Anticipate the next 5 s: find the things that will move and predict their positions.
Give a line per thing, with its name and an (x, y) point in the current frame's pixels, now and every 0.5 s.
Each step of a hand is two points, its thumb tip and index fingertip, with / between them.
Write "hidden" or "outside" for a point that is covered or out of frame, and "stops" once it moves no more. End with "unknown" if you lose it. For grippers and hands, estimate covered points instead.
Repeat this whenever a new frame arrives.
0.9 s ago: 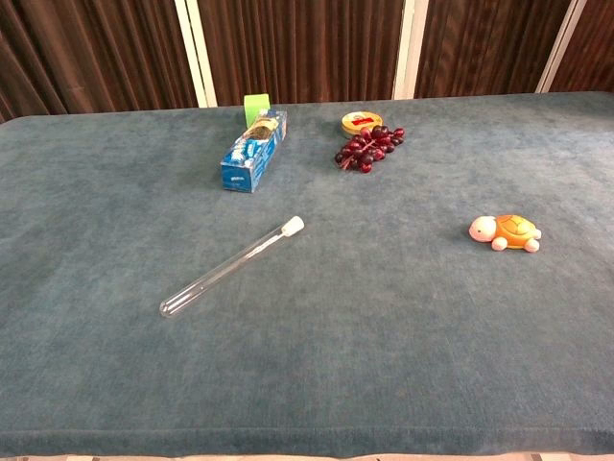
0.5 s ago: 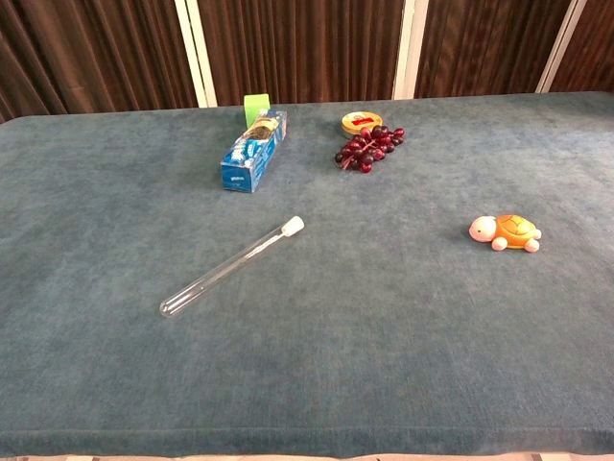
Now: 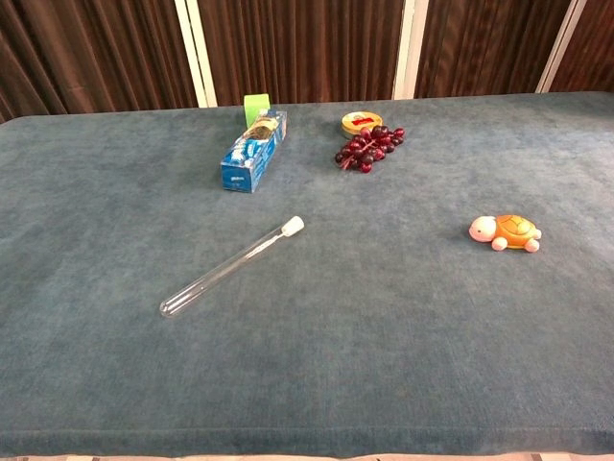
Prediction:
orange and pink toy turtle: (506, 231) (506, 231) (506, 231) (504, 229) (506, 216) (513, 205) (512, 207) (502, 218) (502, 218) (517, 221) (519, 222)
right robot hand: outside (559, 237)/(531, 185) (533, 241)/(512, 197) (505, 240)/(491, 208) (502, 223)/(492, 206) (509, 213)/(498, 197) (516, 216)/(490, 193) (522, 236)/(495, 172) (507, 237)/(496, 200) (504, 230)/(523, 211) (513, 233)/(527, 206)

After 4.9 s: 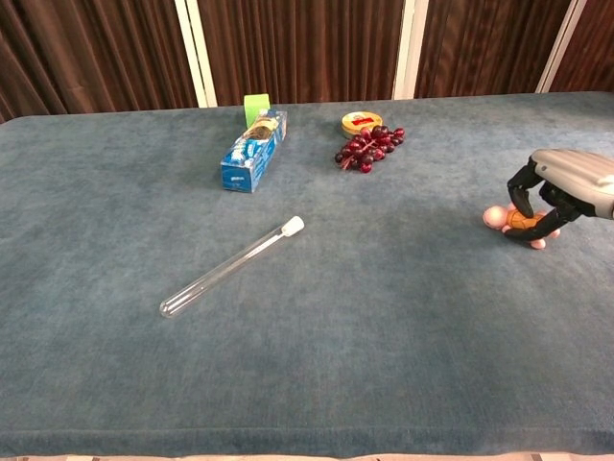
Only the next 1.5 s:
right robot hand: (507, 232)/(529, 215) (540, 236)/(522, 168) outside outside

